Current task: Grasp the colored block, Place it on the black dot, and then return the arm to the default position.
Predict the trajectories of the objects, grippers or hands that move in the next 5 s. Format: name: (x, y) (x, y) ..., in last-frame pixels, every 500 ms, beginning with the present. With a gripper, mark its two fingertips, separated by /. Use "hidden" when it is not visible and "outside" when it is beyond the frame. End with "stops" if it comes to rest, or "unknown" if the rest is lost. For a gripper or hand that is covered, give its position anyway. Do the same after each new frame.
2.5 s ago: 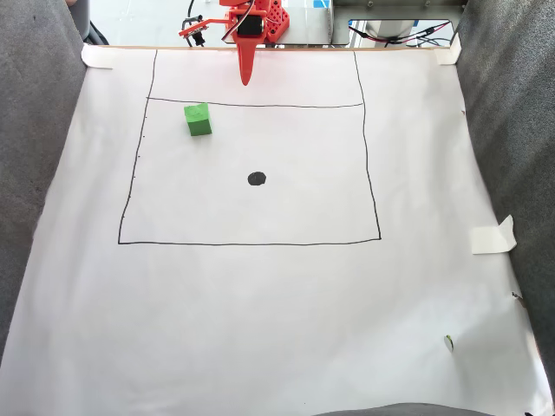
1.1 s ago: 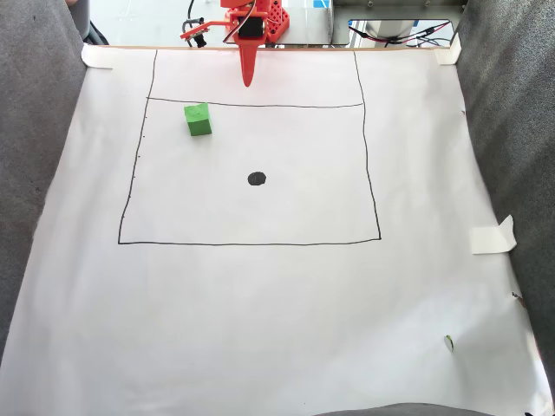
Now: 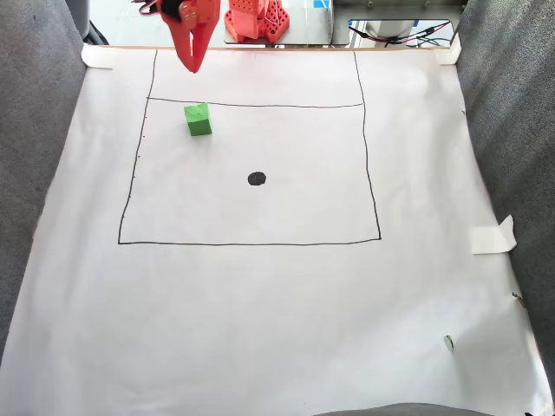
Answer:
gripper: (193, 74)/(193, 74) (202, 72)/(202, 72) (208, 71)/(208, 71) (203, 74)/(203, 75) (200, 78)/(200, 78) (186, 90)/(186, 91) (189, 92)/(189, 93) (195, 101)/(196, 110) (200, 100)/(202, 132) (203, 97)/(206, 135) (199, 99)/(200, 135)

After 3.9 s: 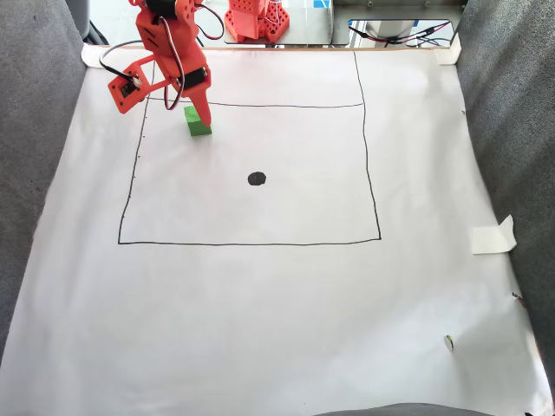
green cube: (198, 119) (198, 119) (198, 119) (198, 119) (198, 119) (201, 118) (209, 115) (218, 113) (227, 119) (237, 138) (247, 156)
gripper: (198, 102)/(201, 126) (202, 98)/(204, 136) (200, 99)/(201, 135) (199, 100)/(200, 136) (199, 103)/(199, 137) (199, 105)/(199, 125) (197, 104)/(197, 115) (209, 99)/(210, 109) (234, 116)/(236, 126) (242, 128)/(243, 137) (250, 144)/(251, 154)

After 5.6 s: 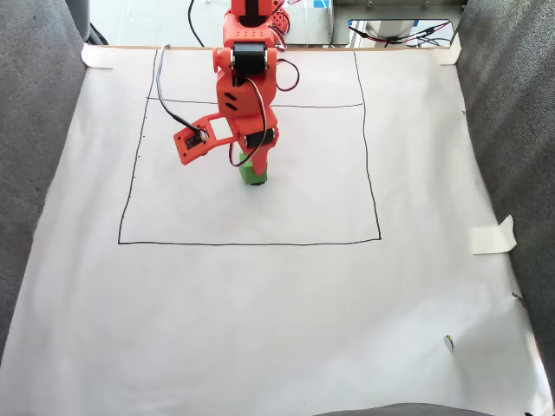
gripper: (256, 157)/(257, 166) (255, 157)/(256, 167) (255, 158)/(256, 169) (251, 158)/(253, 178) (248, 151)/(250, 173) (237, 90)/(237, 98) (234, 56)/(234, 59) (242, 47)/(242, 48) (233, 62)/(233, 62) (222, 79)/(222, 79) (219, 81)/(219, 81)

